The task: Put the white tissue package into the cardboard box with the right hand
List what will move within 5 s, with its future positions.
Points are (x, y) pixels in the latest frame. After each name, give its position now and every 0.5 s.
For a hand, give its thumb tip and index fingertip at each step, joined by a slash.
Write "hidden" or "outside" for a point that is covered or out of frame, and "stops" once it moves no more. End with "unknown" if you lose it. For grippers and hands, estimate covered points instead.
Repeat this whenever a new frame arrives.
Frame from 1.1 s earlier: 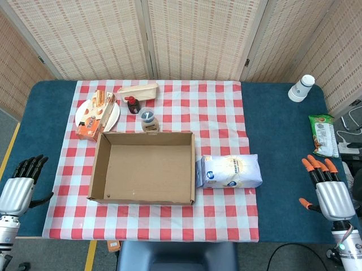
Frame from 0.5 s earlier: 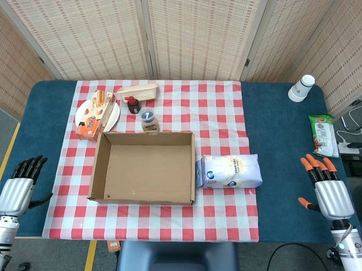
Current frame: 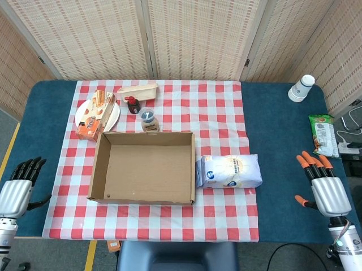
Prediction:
white tissue package: (229, 172) (229, 172) (229, 172) (229, 172) (229, 172) (229, 172) (228, 172) (233, 167) (228, 151) (169, 158) (148, 167)
right robot hand: (296, 196)/(298, 156) (274, 190)/(267, 149) (257, 185)/(244, 146) (242, 184)/(230, 147) (237, 185)/(225, 150) (235, 187)/(221, 152) (235, 183)/(226, 156) (238, 180)/(230, 150) (235, 168)/(223, 134) (180, 174)/(164, 140) (159, 181)/(142, 149)

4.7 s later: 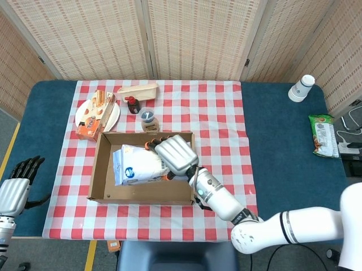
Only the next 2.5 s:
white tissue package: (151, 164) (146, 170) (148, 173) stops
right robot hand: (164, 178)/(146, 145) (156, 182)/(140, 152) (154, 177)/(132, 139) (196, 163)/(179, 121) (261, 169)/(253, 126) (299, 185)/(300, 144)

